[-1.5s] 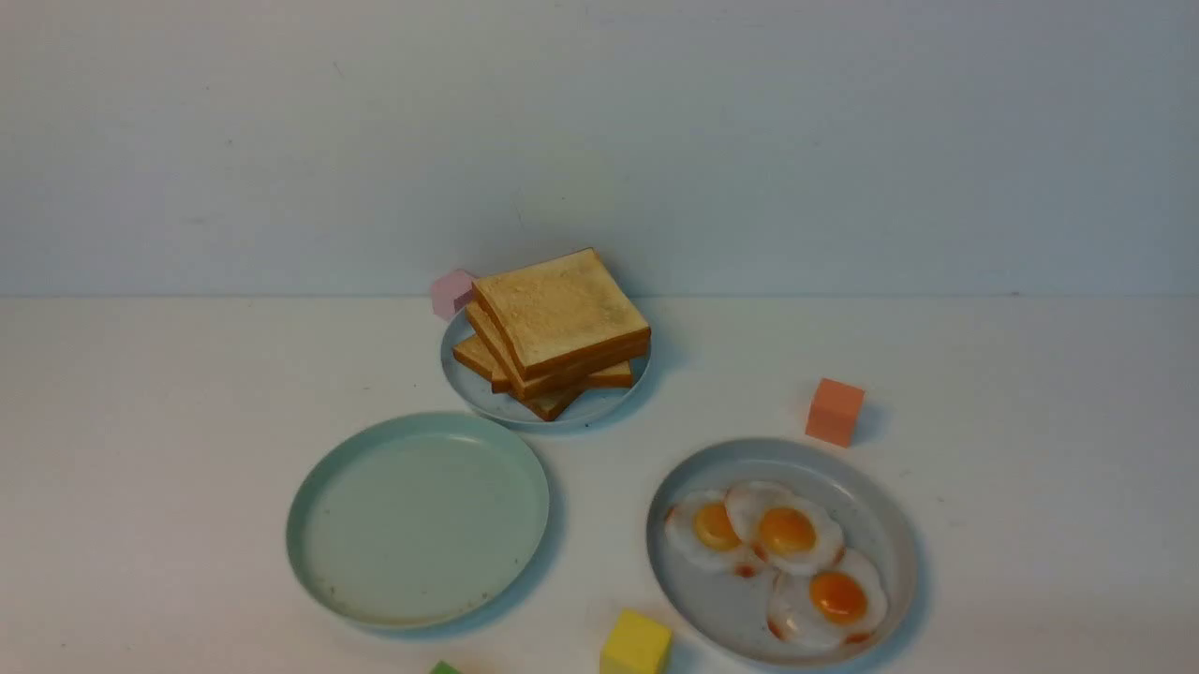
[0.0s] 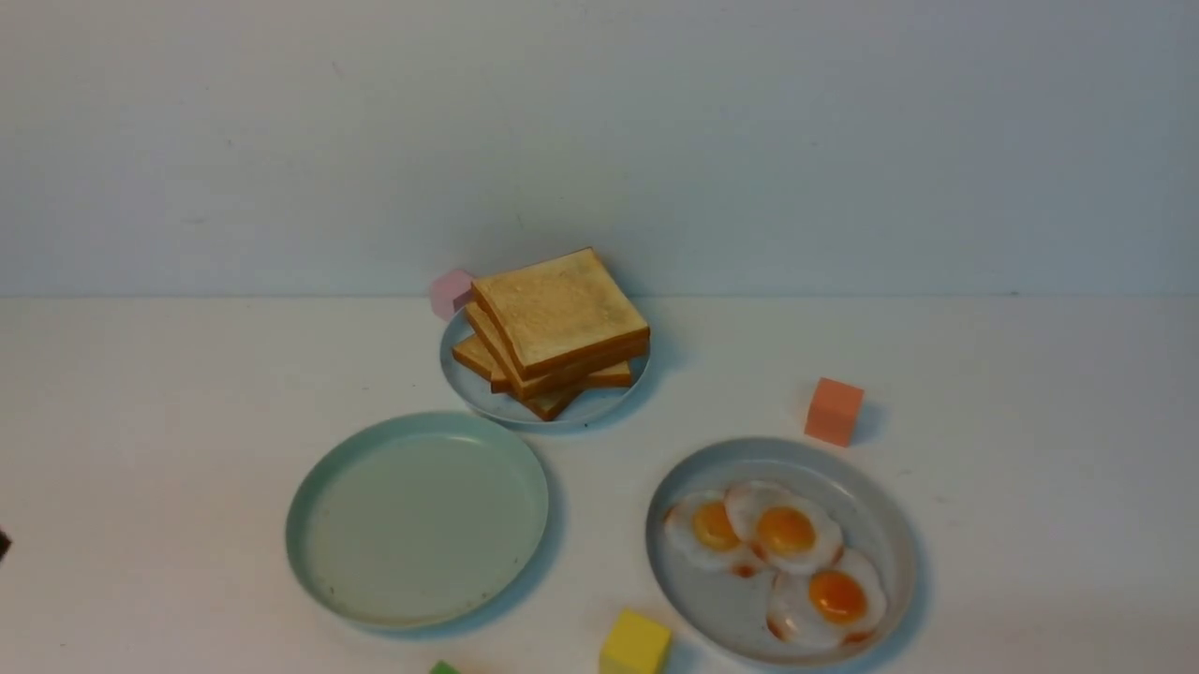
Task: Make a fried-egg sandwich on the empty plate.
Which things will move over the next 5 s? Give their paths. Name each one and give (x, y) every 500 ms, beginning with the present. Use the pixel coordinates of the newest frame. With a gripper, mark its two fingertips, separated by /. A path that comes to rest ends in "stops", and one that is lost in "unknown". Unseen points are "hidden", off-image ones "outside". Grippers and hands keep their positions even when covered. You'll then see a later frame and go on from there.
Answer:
toast slice: (560, 313) (560, 313) (560, 313) (560, 313) (560, 313) (560, 313) (555, 303) (498, 208) (412, 428) (411, 455) (410, 481)
robot's left gripper: outside (328, 513)/(337, 514) (420, 495)/(428, 498) (530, 360)/(530, 360) (540, 315)/(567, 347) (542, 321)/(572, 360) (562, 336)/(563, 338) (509, 220)/(511, 222) (422, 471)/(424, 473) (422, 490)/(425, 492) (421, 491)/(431, 504)
robot's right gripper: outside outside outside outside (1150, 562)/(1153, 556) (1141, 534)/(1146, 526) (1141, 535)/(1146, 526) (1139, 536)/(1146, 524) (1124, 488)/(1133, 473) (1125, 471)/(1135, 455) (1125, 469)/(1137, 451)

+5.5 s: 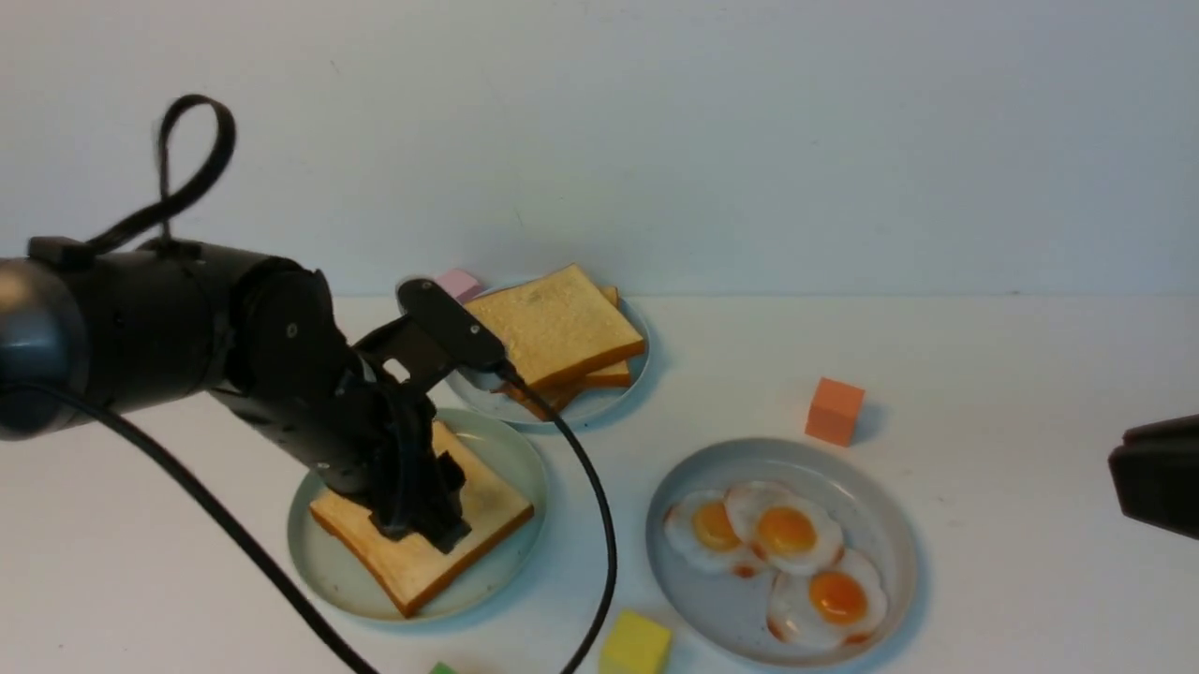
fried egg: (785, 528) (785, 528) (785, 528) (785, 528) (783, 526) (794, 509) (809, 470) (804, 428) (528, 406) (420, 492) (427, 504)
fried egg: (826, 599) (826, 599) (826, 599) (826, 599) (829, 596) (841, 584) stops
robot's left gripper: (413, 475)/(448, 515) (341, 351)/(341, 351) (158, 670)/(158, 670) (151, 668)/(151, 668) (151, 668)/(151, 668) outside outside outside (27, 599)/(27, 599) (6, 585)/(6, 585) (10, 585)/(10, 585)
robot's right gripper: (1117, 484)/(1129, 466) (866, 551)/(879, 537) (780, 537)/(837, 490) (769, 579)/(818, 520) (772, 576)/(810, 527) (790, 556)/(816, 519) (812, 522)/(817, 516) (829, 471)/(834, 464) (548, 460)/(553, 452) (424, 528)/(428, 520) (429, 537)/(444, 507)

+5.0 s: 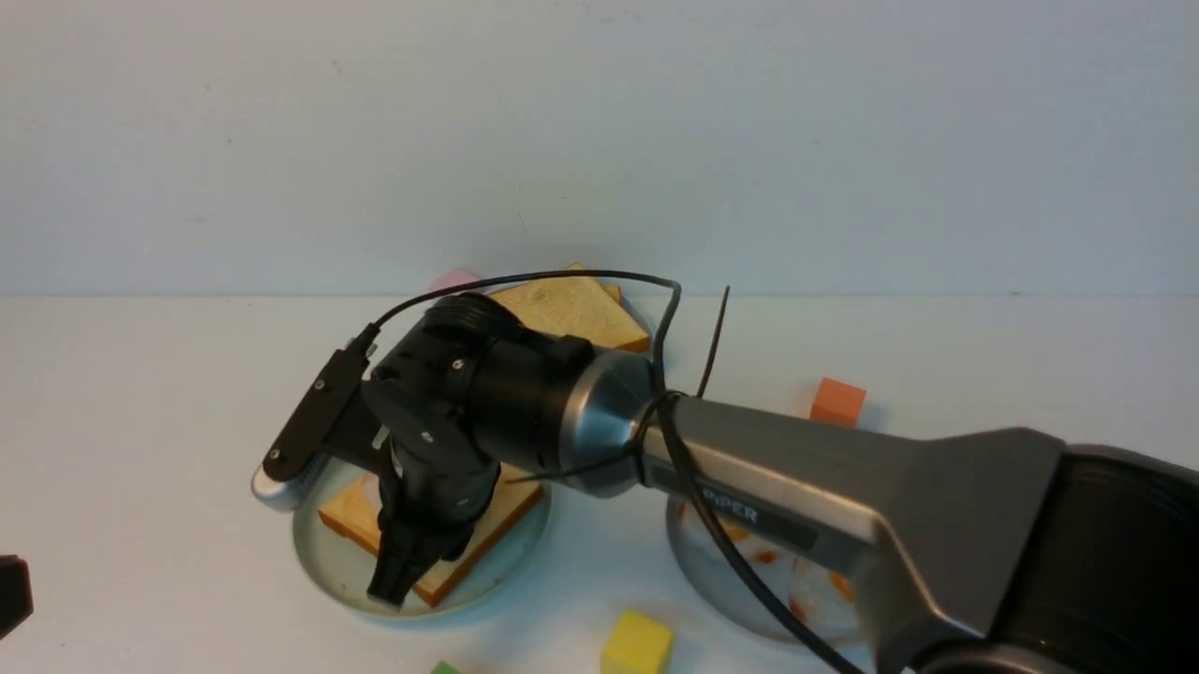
toast slice: (555, 331) (555, 331) (555, 331) (555, 331) (556, 332) (556, 315) (549, 269) (498, 304) (380, 461) (397, 489) (403, 496)
robot's left gripper: (10, 585)/(10, 585) (48, 599)/(48, 599) (357, 479)/(357, 479) (566, 349)/(566, 349) (589, 317)/(621, 351) (591, 334)/(620, 365) (607, 321)/(608, 323) (506, 304)/(509, 305) (440, 436)/(442, 438) (457, 489)/(458, 491) (465, 480)/(468, 484)
robot's right gripper: (429, 537)/(444, 507) (452, 479)/(494, 414) (783, 415)/(783, 415) (1065, 516)/(1067, 514) (1106, 464)/(1109, 461) (1109, 466)/(1114, 462) (1110, 485)/(1115, 480) (1108, 487)/(1116, 480) (1034, 411)/(1043, 404) (1022, 426)/(1033, 417) (1018, 435)/(1029, 424)

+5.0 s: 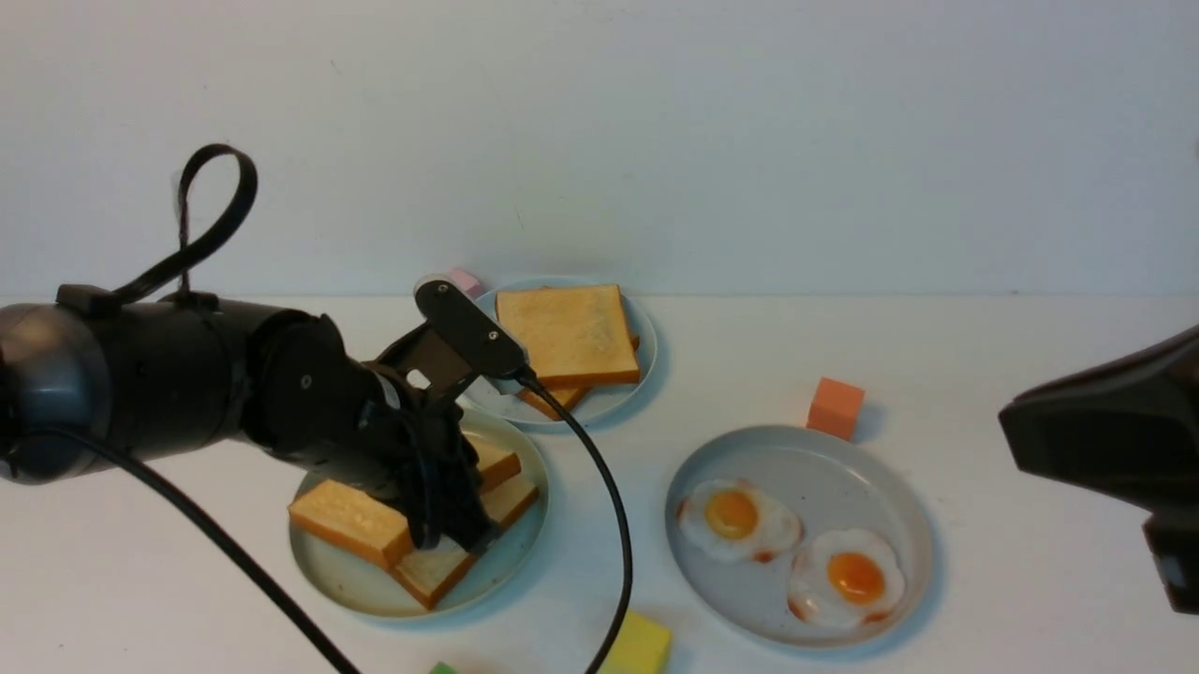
robot's left gripper: (465, 480)/(468, 484) (456, 465)/(488, 497) (458, 318)/(473, 327) (143, 516)/(143, 516) (186, 659)/(186, 659) (195, 672)/(195, 672) (195, 672)/(195, 672) (195, 672)/outside (157, 617)/(158, 618) outside outside
robot's right gripper: (1018, 435)/(1029, 424) (1002, 462)/(1014, 450) (1023, 458)/(1036, 444) (1160, 482)/(1161, 481) (1157, 517)/(1159, 514) outside outside stops

